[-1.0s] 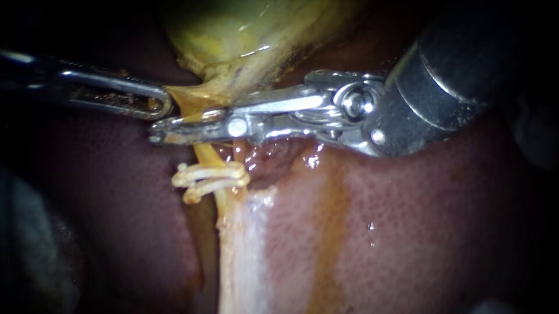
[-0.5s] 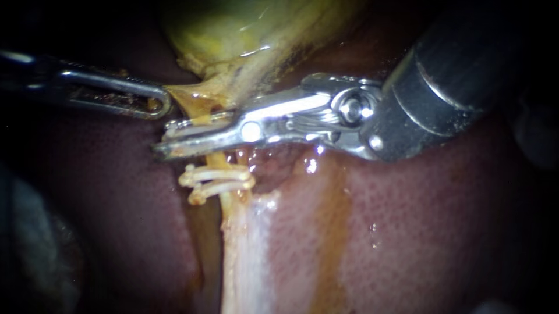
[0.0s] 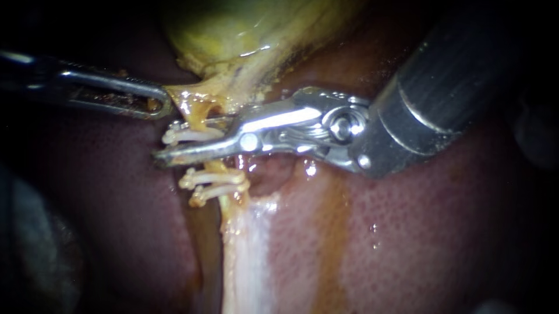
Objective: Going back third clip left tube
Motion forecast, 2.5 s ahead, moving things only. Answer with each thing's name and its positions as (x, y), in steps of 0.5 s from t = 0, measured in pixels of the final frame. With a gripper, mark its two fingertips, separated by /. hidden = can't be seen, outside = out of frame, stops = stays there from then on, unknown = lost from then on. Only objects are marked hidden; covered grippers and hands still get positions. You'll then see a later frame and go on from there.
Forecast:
white surgical clip: (194, 134) (194, 135) (194, 137) (195, 138) (205, 145) (218, 153)
yellowish duct tube: (213, 160) (211, 160) (211, 161) (211, 162) (220, 168) (230, 174)
left gripper: (168, 94)/(170, 106) (167, 94)/(169, 106) (167, 95)/(169, 108) (167, 97)/(169, 109) (180, 103)/(183, 115) (197, 110)/(199, 122)
right gripper: (173, 123)/(155, 160) (208, 118)/(185, 163) (267, 128)/(256, 182) (327, 138)/(327, 200) (340, 141)/(343, 205) (341, 142)/(344, 207)

